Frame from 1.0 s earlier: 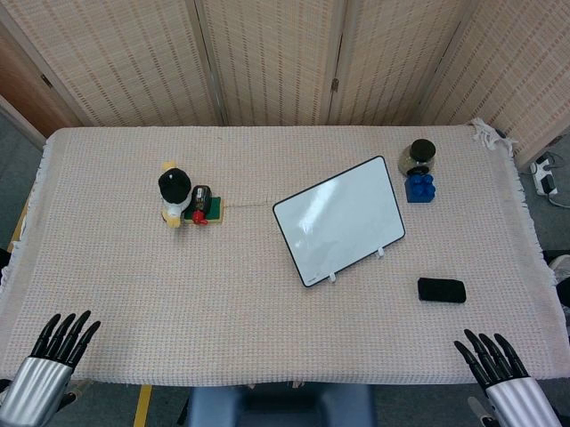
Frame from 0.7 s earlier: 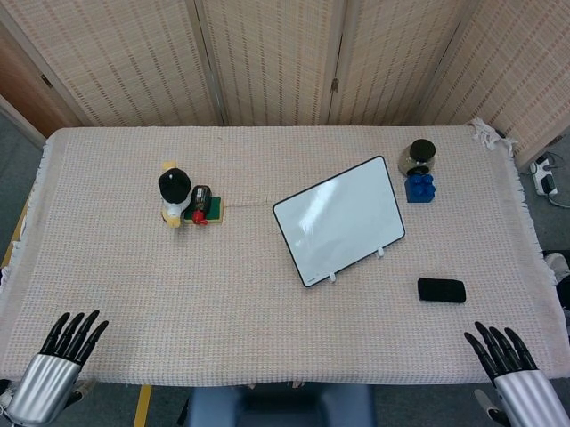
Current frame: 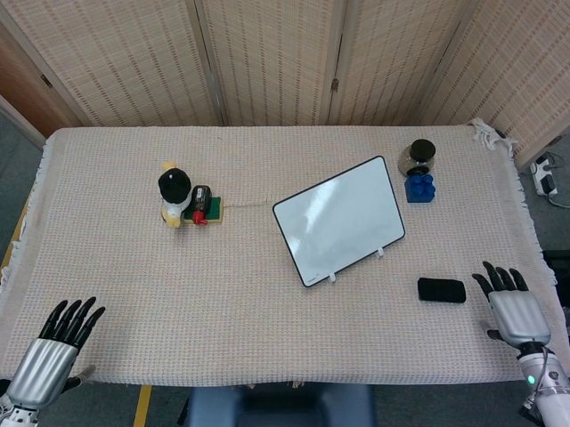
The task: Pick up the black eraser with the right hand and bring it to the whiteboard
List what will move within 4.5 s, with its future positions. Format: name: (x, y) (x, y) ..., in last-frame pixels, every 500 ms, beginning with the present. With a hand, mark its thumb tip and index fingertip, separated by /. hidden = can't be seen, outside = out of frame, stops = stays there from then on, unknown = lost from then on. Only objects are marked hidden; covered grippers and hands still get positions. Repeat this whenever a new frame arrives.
black eraser: (442, 290) (442, 290) (442, 290) (441, 289) (422, 254) (369, 227) (350, 222) stops
left robot hand: (94, 366)/(104, 308) (93, 366)/(104, 308) (91, 366)/(101, 308) (90, 366)/(99, 307) (89, 364)/(98, 306) (87, 360)/(94, 298) (84, 356)/(93, 293) (83, 357)/(91, 293) (88, 364)/(97, 303) (92, 370)/(102, 311)
right robot hand: (488, 333)/(473, 275) (461, 316)/(449, 273) (448, 307)/(443, 275) (446, 301)/(443, 274) (429, 268)/(428, 241) (376, 241)/(374, 215) (358, 235)/(355, 208) (365, 239)/(363, 196) (427, 307)/(426, 258) (474, 361)/(471, 307)

